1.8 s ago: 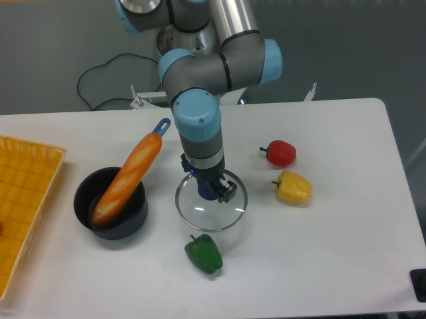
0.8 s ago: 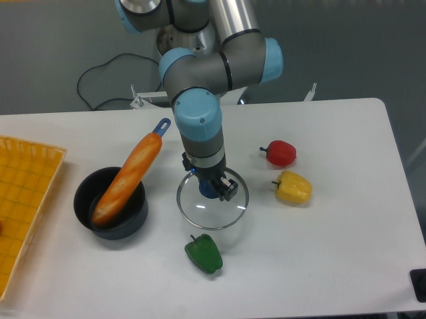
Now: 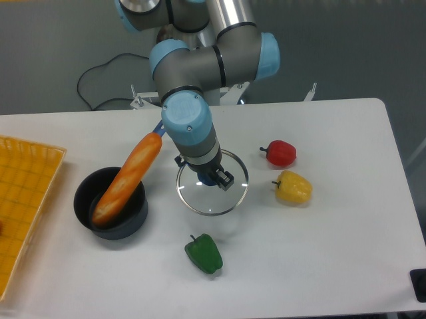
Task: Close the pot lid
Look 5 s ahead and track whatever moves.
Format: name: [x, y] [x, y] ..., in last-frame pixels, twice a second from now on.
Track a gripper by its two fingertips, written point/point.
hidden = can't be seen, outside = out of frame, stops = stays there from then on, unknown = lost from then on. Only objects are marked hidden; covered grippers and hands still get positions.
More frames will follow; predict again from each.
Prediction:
glass lid with blue knob: [212, 182] [202, 179] [183, 164] [156, 152] [129, 152] [120, 159] [112, 167] [109, 179] [109, 183] stops
gripper: [219, 180]/[206, 168] [207, 179]/[194, 168] [189, 161]/[175, 149] [164, 147]/[149, 136] [135, 150]/[119, 139] [120, 159]/[105, 149] [120, 163]/[103, 154] [117, 177]/[100, 168] [115, 180]/[99, 171] [117, 180]/[101, 171] [118, 180]/[102, 171]

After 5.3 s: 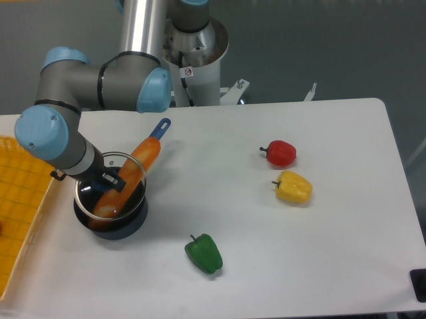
glass lid with blue knob: [111, 186] [111, 189] stops
gripper: [116, 183]/[101, 174] [115, 188]/[100, 179] [117, 188]/[102, 180] [117, 190]/[101, 181] [120, 195]/[104, 185] [118, 193]/[102, 183] [116, 194]/[98, 182] [116, 193]/[97, 181] [115, 193]/[95, 181] [117, 195]/[90, 178] [115, 194]/[88, 176]

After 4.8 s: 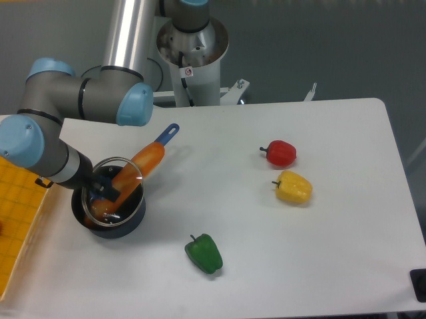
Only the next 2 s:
gripper: [116, 195]/[89, 177] [128, 187]/[99, 169] [193, 187]/[165, 164] [287, 168]/[259, 143] [329, 162]/[300, 138]

